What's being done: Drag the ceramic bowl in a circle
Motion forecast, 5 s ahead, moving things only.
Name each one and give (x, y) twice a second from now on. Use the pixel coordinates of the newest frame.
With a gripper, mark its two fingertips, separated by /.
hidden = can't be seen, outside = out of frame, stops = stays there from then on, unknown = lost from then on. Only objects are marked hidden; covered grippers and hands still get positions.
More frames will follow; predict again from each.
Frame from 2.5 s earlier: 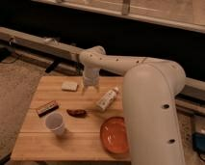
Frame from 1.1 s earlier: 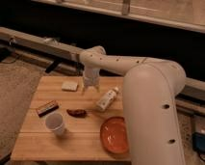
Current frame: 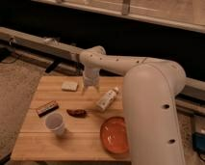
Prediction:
orange ceramic bowl: (118, 135) (118, 135) (118, 135) (118, 135) (118, 135) (118, 135) (118, 135) (118, 135) (116, 135) (112, 130) (109, 124)
robot's right gripper: (81, 97)/(97, 94) (82, 96)/(98, 93) (93, 98)/(110, 96) (100, 106)/(117, 106) (108, 115)/(125, 116) (117, 121)/(135, 125) (118, 125)/(136, 130) (121, 129)/(138, 135) (123, 132)/(135, 137) (127, 134)/(129, 134) (128, 126)/(129, 127)

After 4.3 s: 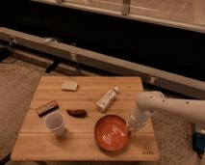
orange ceramic bowl: (112, 133) (111, 125) (105, 122) (100, 119) (94, 116) (101, 128) (112, 134) (120, 127) (117, 116) (105, 111) (96, 122)
dark red pepper: (77, 113) (77, 113) (75, 113) (73, 113) stops
robot's right gripper: (126, 134)/(130, 136) (128, 130)/(129, 130) (130, 121)/(131, 122) (120, 113)/(121, 113) (108, 115)/(110, 115) (112, 130)/(114, 130) (129, 140)/(131, 140) (139, 132)/(141, 133) (133, 119)/(134, 120) (120, 112)/(121, 112) (109, 117)/(110, 117)

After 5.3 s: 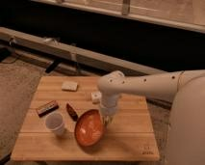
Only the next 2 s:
orange ceramic bowl: (90, 128) (101, 131) (110, 133) (109, 129) (113, 130)
robot's right gripper: (105, 126)/(107, 125) (116, 136)/(117, 137) (122, 134)/(135, 137) (117, 130)/(136, 133) (117, 130)/(135, 133)

